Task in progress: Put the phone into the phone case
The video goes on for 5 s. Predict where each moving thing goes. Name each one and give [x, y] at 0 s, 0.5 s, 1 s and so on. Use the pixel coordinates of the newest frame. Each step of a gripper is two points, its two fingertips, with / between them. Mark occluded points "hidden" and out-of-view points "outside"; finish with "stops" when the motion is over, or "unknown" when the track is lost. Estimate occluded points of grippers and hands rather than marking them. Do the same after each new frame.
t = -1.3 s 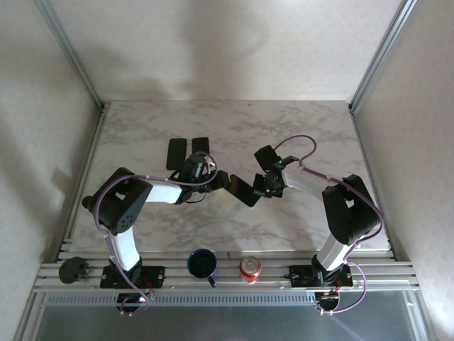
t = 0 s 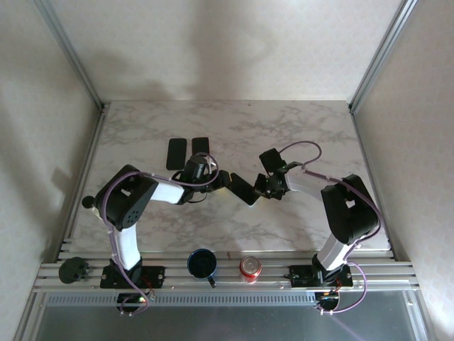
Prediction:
black phone in pale blue case: [243, 190] [243, 183] [229, 170] [228, 170] [228, 170] [228, 166] [228, 157] [228, 154] [228, 152] stops
robot's left gripper: [227, 180]/[231, 179] [233, 168]/[236, 166] [233, 155]/[237, 153] [219, 159]/[223, 157] [219, 175]/[224, 173] [221, 172]/[225, 170] [220, 163]/[224, 161] [219, 160]/[224, 158] [220, 159]/[224, 156] [224, 147]/[229, 145] [164, 134]/[186, 125]
robot's right gripper: [260, 197]/[260, 197] [257, 193]/[257, 193] [244, 180]/[244, 180] [243, 179]/[243, 179] [243, 179]/[243, 179] [241, 176]/[241, 176] [237, 169]/[237, 169] [237, 165]/[237, 165] [237, 162]/[237, 162] [236, 157]/[236, 157] [257, 145]/[275, 150]

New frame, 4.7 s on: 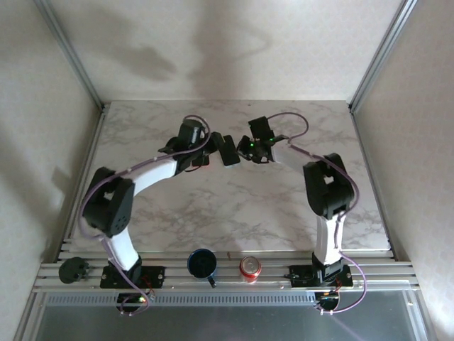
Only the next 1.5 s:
robot's left gripper: [215, 142]/[221, 139] [136, 146]/[159, 136] [113, 162]/[137, 151] [120, 167]/[144, 160]
robot's right gripper: [239, 153]/[239, 153] [276, 158]/[299, 162] [302, 162]/[326, 167] [299, 162]/[323, 166]

